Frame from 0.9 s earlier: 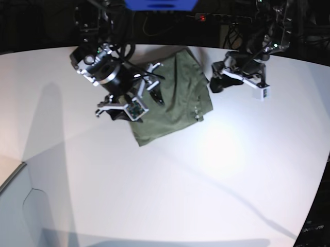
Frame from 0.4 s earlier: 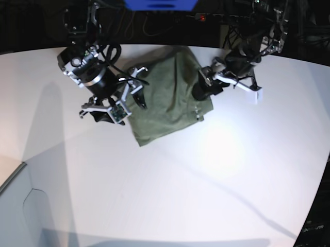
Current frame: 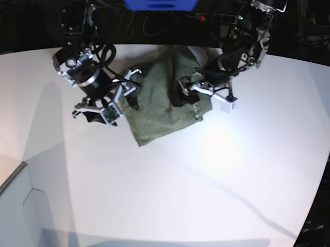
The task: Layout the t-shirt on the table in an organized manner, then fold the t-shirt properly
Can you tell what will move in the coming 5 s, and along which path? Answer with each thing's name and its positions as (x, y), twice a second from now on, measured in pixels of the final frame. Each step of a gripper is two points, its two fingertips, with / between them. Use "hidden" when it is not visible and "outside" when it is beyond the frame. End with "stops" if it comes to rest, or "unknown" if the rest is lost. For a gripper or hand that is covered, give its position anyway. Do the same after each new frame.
green t-shirt: (168, 97) (156, 101) (139, 99) (117, 98) (108, 88) (109, 90) (110, 97) (114, 100) (114, 99) stops
robot's left gripper: (197, 91)/(176, 102) (186, 99)/(180, 101) (165, 118)/(161, 116) (139, 133)/(137, 130) (114, 116)/(115, 113) (113, 127)/(114, 114) (108, 160)/(106, 144) (204, 166)/(192, 156) (244, 136)/(231, 129) (244, 119)/(231, 112) (264, 100)/(251, 95)
robot's right gripper: (135, 110)/(116, 122) (116, 115)/(98, 126) (98, 115)/(79, 124) (72, 111)/(53, 116) (61, 104)/(41, 107) (59, 103)/(40, 105) (58, 104)/(43, 106) (103, 95)/(102, 95) (119, 80)/(118, 80) (126, 77)/(125, 77) (62, 102)/(62, 102)

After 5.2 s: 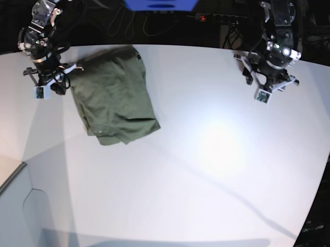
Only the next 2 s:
robot's left gripper: (264, 87)/(251, 81) (267, 77)/(254, 73) (262, 67)/(248, 63) (259, 52)/(249, 49) (232, 4)/(232, 4)
robot's right gripper: (64, 93)/(63, 93) (79, 82)/(79, 82) (83, 74)/(82, 74) (56, 76)/(55, 76) (83, 8)/(82, 8)

